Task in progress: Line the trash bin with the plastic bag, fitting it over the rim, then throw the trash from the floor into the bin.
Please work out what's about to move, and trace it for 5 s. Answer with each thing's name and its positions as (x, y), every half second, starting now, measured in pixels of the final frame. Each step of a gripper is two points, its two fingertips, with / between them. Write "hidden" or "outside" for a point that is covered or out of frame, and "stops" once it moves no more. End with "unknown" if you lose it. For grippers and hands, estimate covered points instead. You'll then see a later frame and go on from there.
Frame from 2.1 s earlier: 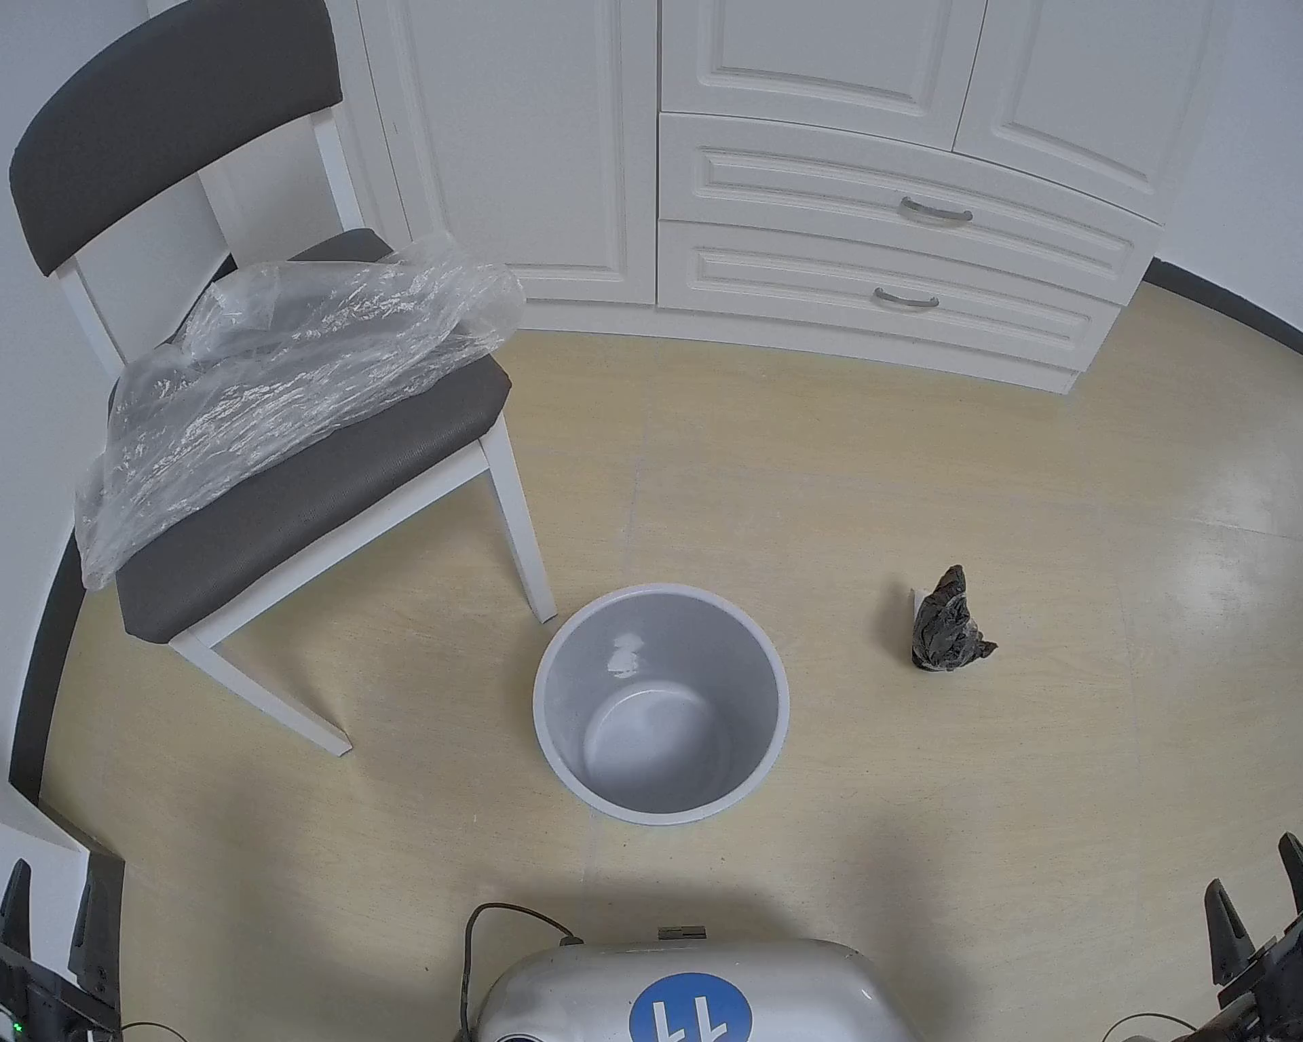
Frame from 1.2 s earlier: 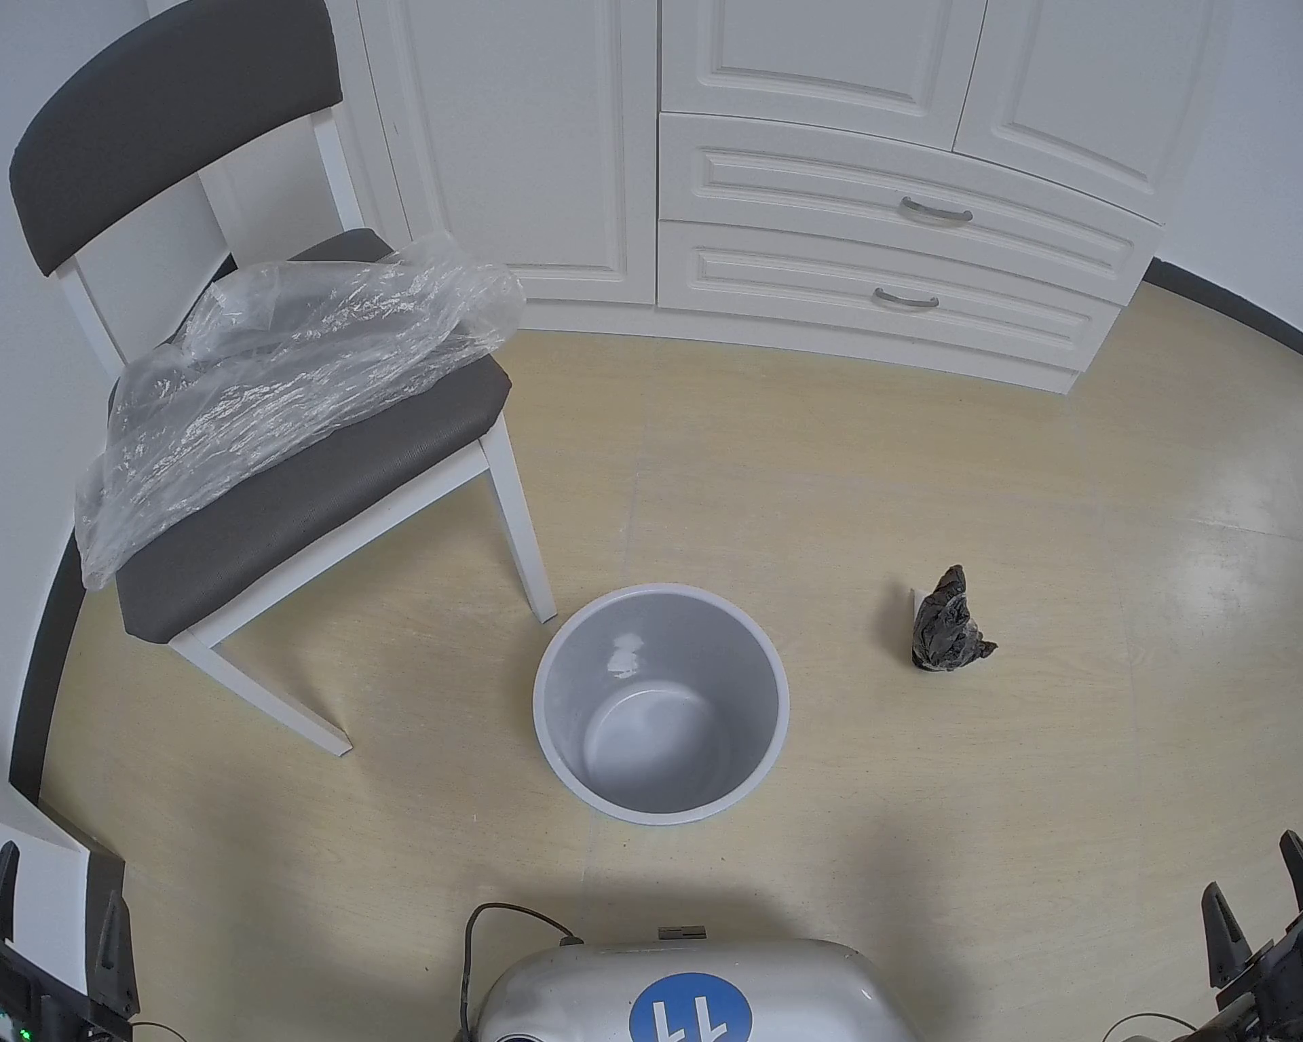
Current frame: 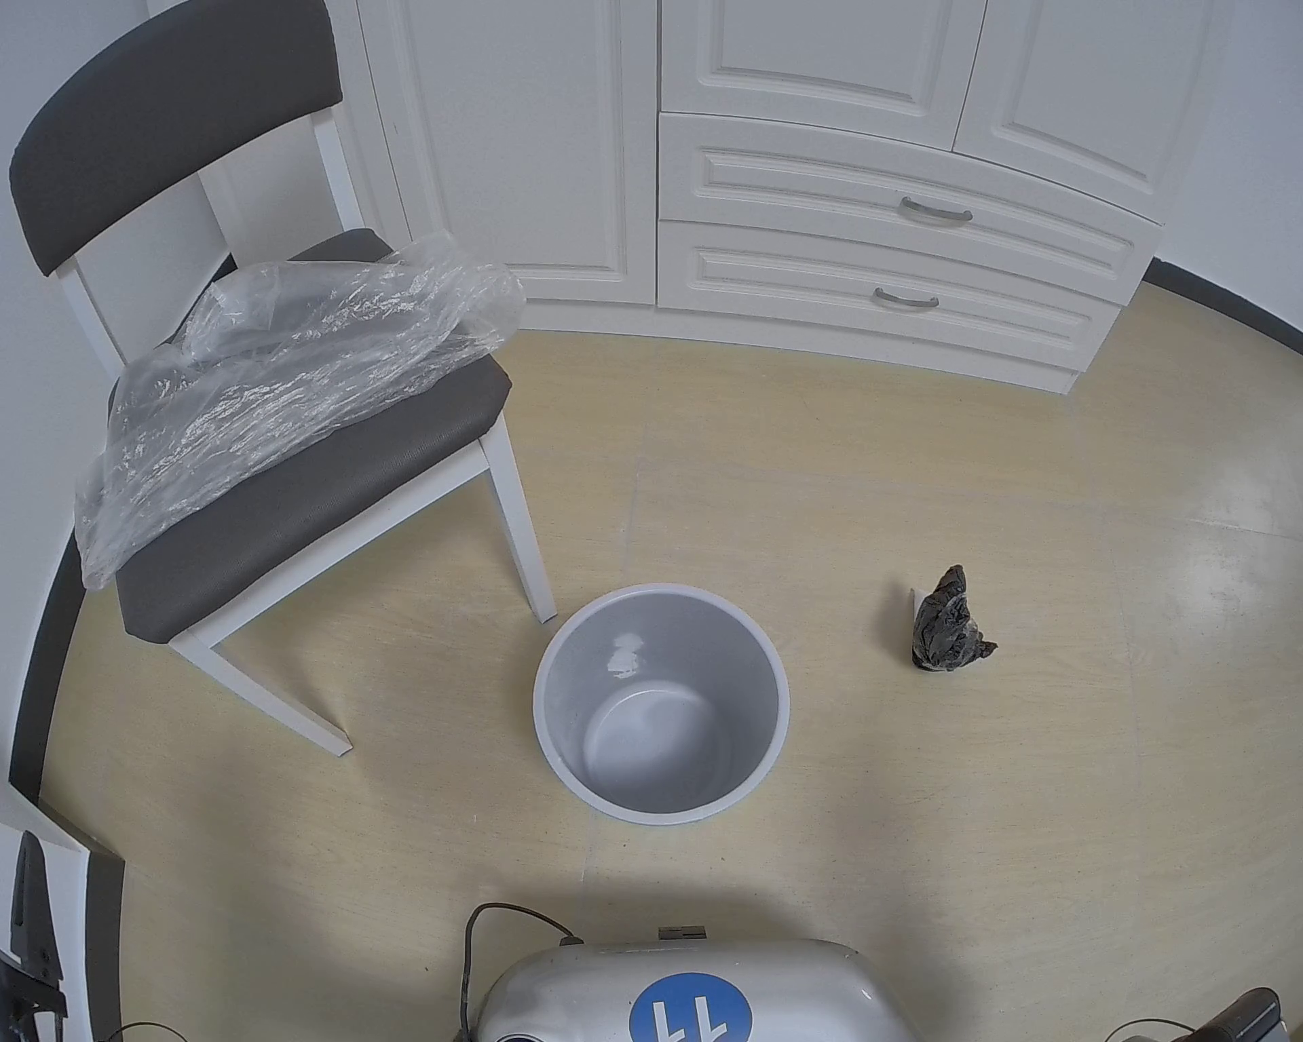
robot's left gripper: outside/(31, 833) outside/(11, 730) outside/(64, 680) outside/(75, 647) outside/(73, 657) outside/(83, 674) outside/(84, 665) (2, 627)/(87, 654) (9, 610)/(94, 634) (6, 570)/(90, 586) (3, 529)/(88, 539)
robot's right gripper: outside outside (1261, 530)/outside (1209, 444)/(1275, 478) (1165, 451)/(1238, 480) (1198, 417)/(1263, 456) (1216, 403)/(1276, 446) stops

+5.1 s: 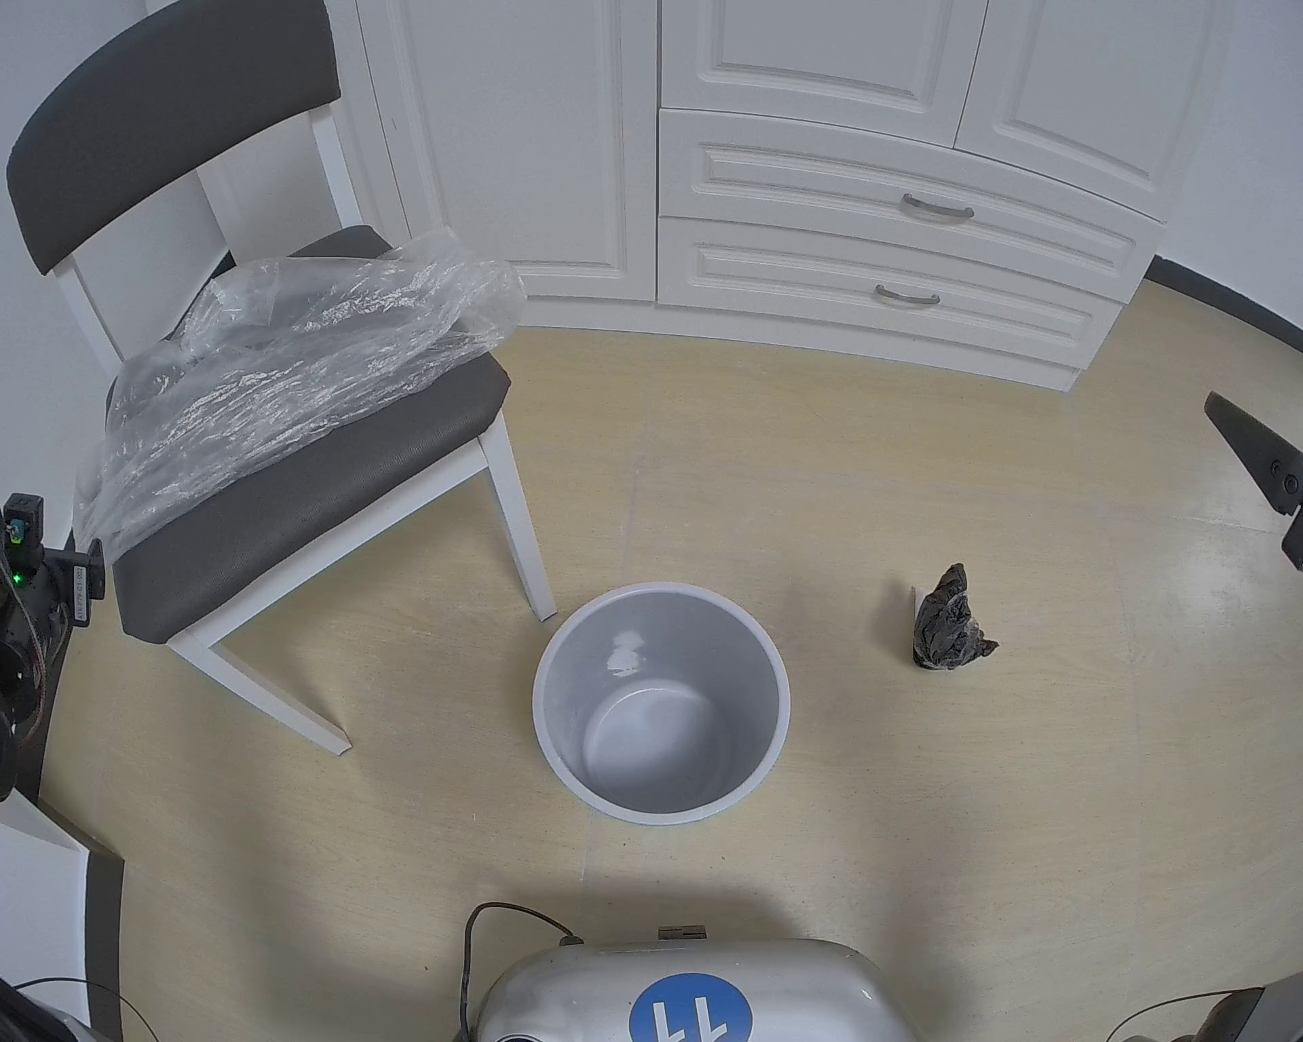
clear plastic bag: (287, 368) (288, 367) (292, 360) (298, 352) (304, 352) (309, 352) (320, 350) (331, 342) (349, 346) (377, 361) (397, 400)
robot's left gripper: (6, 537)/(91, 548) (19, 543)/(103, 551) (20, 508)/(103, 508) (22, 488)/(105, 484) (65, 476)/(79, 475) (98, 460)/(103, 460) (102, 446)/(107, 446) (132, 377)/(137, 377) (126, 321)/(132, 321) (150, 278)/(155, 277) (170, 249)/(175, 247)
robot's right gripper: (1215, 401)/(1276, 445) (1218, 400)/(1277, 445) (1220, 398)/(1279, 443) (1220, 398)/(1279, 443) (1220, 398)/(1279, 443) (1201, 435)/(1267, 472) (1195, 462)/(1271, 471) (1187, 479)/(1266, 462) (1033, 523)/(1136, 494) (879, 637)/(1007, 589) (819, 702)/(953, 650)

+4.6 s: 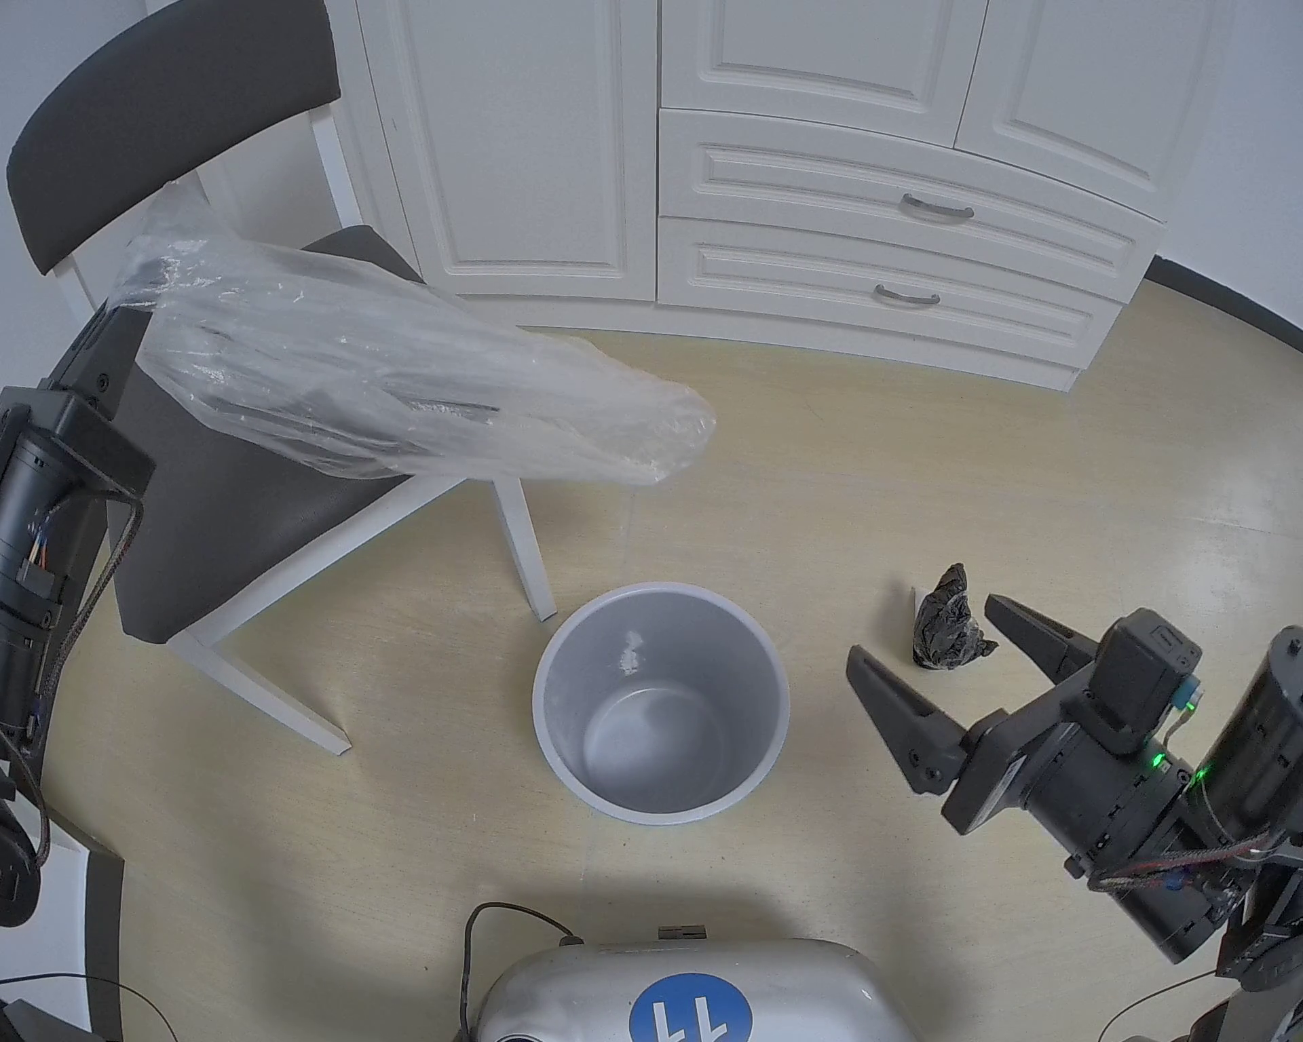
clear plastic bag: (385, 366) (401, 408) (410, 440) (399, 433) (397, 431) (404, 420) (413, 407) (396, 407) (373, 401) (371, 396) (378, 405)
robot's left gripper: (153, 270)/(158, 269) (171, 247)/(176, 245) (164, 230)/(169, 227) (162, 224)/(167, 221) (154, 228)/(159, 225) (161, 233)/(166, 231) (163, 234)/(167, 231) (148, 216)/(153, 213) (133, 186)/(138, 181) (137, 162)/(142, 157) (139, 156)/(144, 150)
robot's right gripper: (860, 656)/(990, 605) (813, 728)/(946, 672) (780, 811)/(907, 748) (678, 808)/(807, 761) (634, 710)/(761, 698) (645, 596)/(759, 618) (688, 518)/(787, 563) (649, 597)/(734, 643) (645, 597)/(727, 645) (640, 585)/(723, 635) (631, 595)/(714, 642)

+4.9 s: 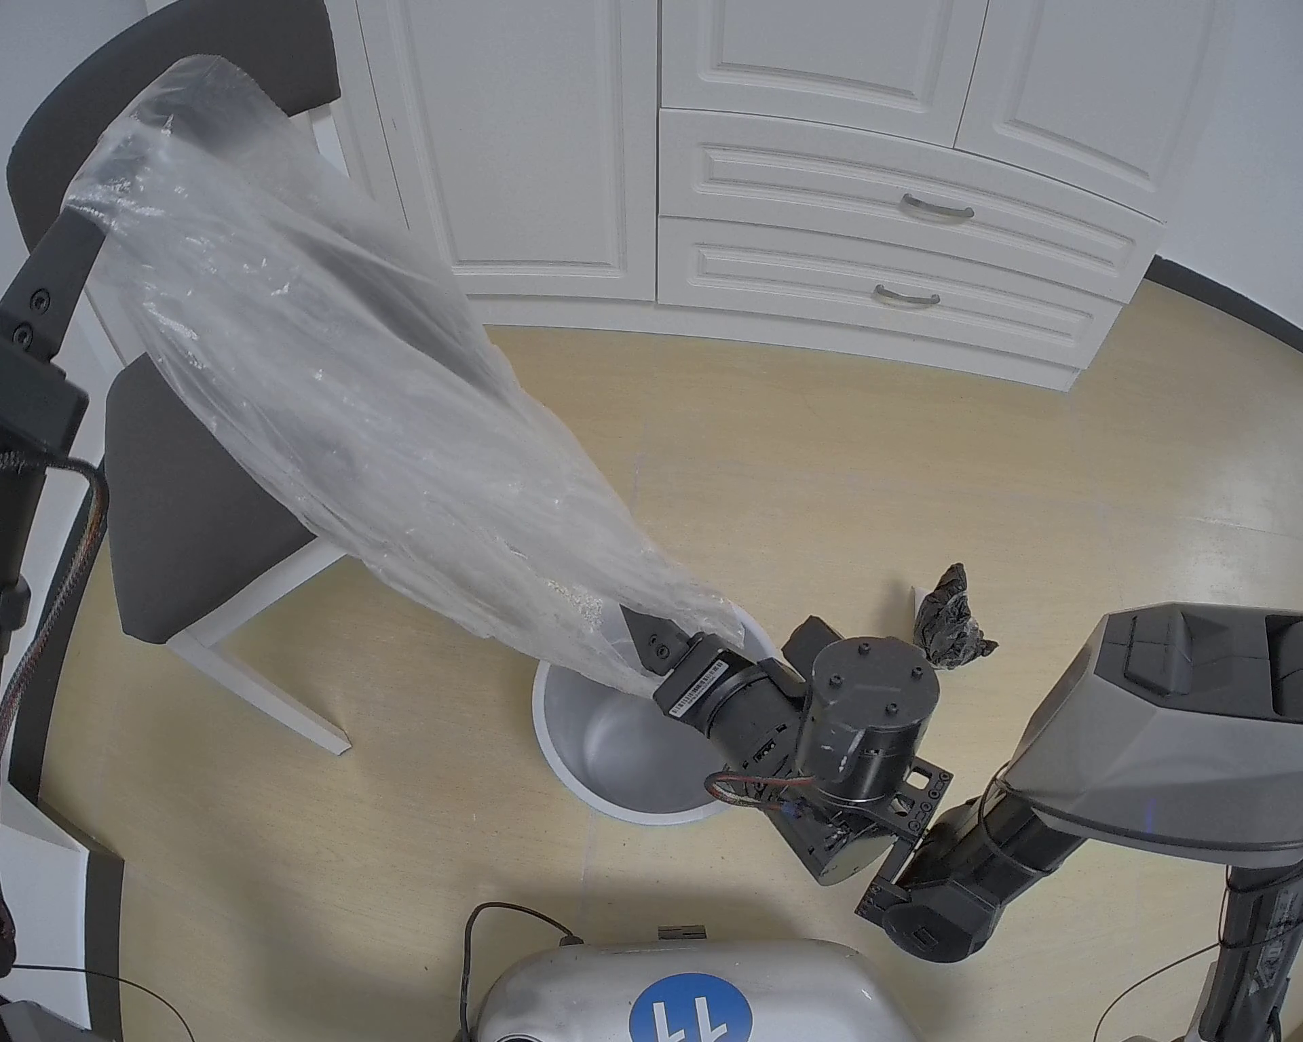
clear plastic bag: (368, 395) (416, 446) (464, 497) (560, 593) (668, 675) (731, 728) (753, 758) (748, 744) (743, 695) (735, 669) (727, 666)
robot's left gripper: (139, 156)/(143, 150) (146, 163)/(150, 157) (214, 257)/(220, 255) (339, 410)/(346, 411) (468, 562)/(477, 565) (543, 655)/(553, 659) (508, 694)/(517, 698) (428, 664)/(436, 668) (374, 619)/(381, 622) (353, 608)/(361, 611) (338, 601)/(345, 604)
robot's right gripper: (630, 594)/(715, 642) (674, 616)/(678, 618) (721, 589)/(727, 591) (790, 600)/(796, 599) (850, 610)/(857, 608) (926, 662)/(933, 658) (956, 713)/(962, 709) (1022, 696)/(1028, 691) (1063, 676)/(1070, 671) (1085, 672)/(1091, 667) (1091, 687)/(1096, 683)

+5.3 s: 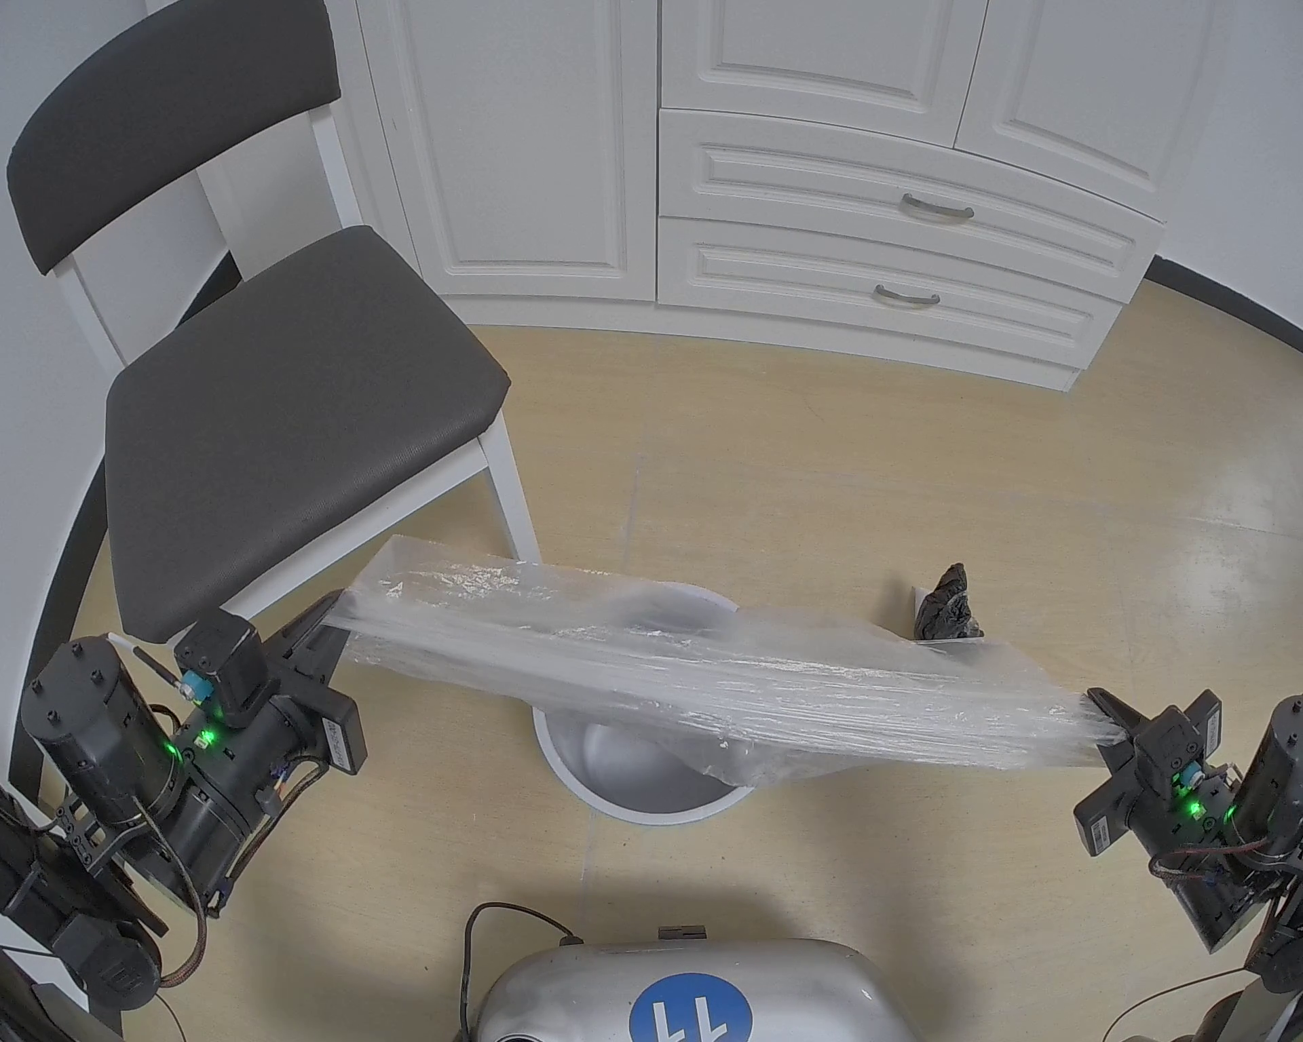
clear plastic bag: (719, 674) (725, 672) (728, 688) (732, 704) (733, 720) (716, 733) (702, 737) (703, 738) (700, 727) (694, 727) (684, 725)
robot's left gripper: (330, 598)/(337, 601) (328, 596)/(335, 598) (348, 610)/(355, 613) (409, 636)/(416, 639) (480, 629)/(487, 632) (634, 678)/(643, 682) (642, 696)/(651, 699) (604, 668)/(611, 669) (557, 626)/(562, 625) (532, 629)/(538, 628) (452, 671)/(458, 672)
robot's right gripper: (1096, 699)/(1102, 694) (1113, 688)/(1119, 684) (1096, 700)/(1102, 696) (1056, 701)/(1062, 696) (926, 715)/(934, 711) (814, 743)/(821, 738) (784, 763)/(791, 758) (787, 709)/(793, 707) (829, 660)/(834, 659) (876, 683)/(881, 683) (920, 682)/(924, 681)

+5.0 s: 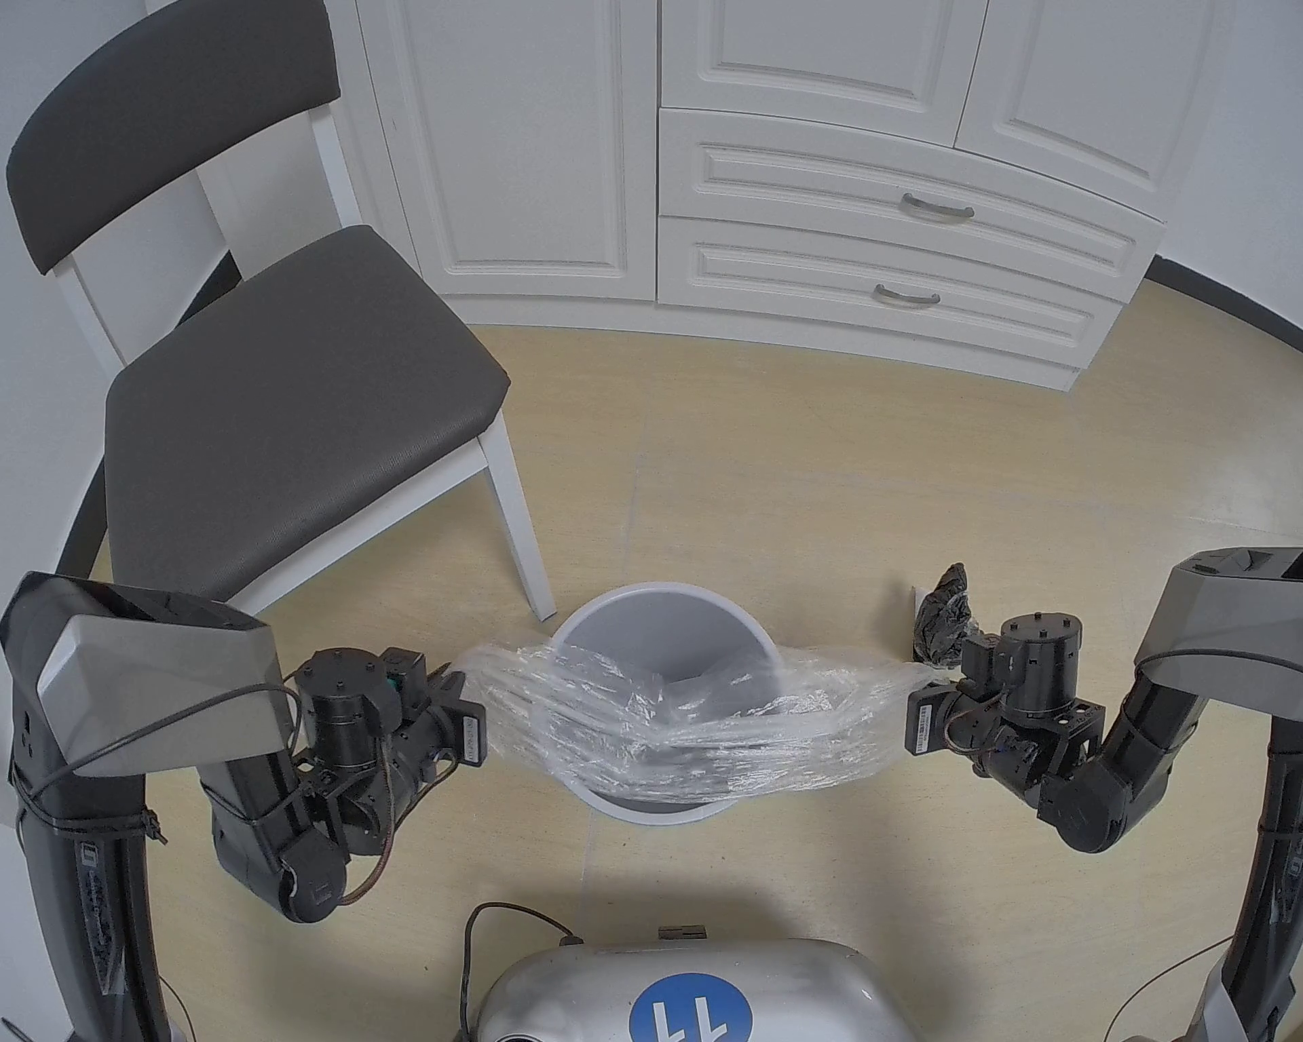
clear plastic bag: (684, 725) (680, 718) (694, 749) (700, 770) (693, 765) (676, 750) (657, 744) (672, 762) (671, 746) (666, 741) (656, 751)
robot's left gripper: (452, 671)/(458, 672) (413, 701)/(419, 703) (424, 742)/(429, 744) (424, 782)/(429, 785) (433, 785)/(438, 788) (425, 747)/(430, 750) (404, 724)/(409, 727) (426, 768)/(431, 771) (434, 745)/(439, 748) (446, 709)/(451, 710) (430, 739)/(435, 741)
robot's right gripper: (920, 682)/(924, 681) (947, 720)/(951, 718) (968, 759)/(973, 756) (973, 793)/(977, 789) (961, 823)/(965, 819) (918, 771)/(923, 769) (906, 746)/(911, 744) (925, 775)/(929, 772) (905, 740)/(910, 737) (898, 711)/(903, 709) (878, 741)/(882, 740)

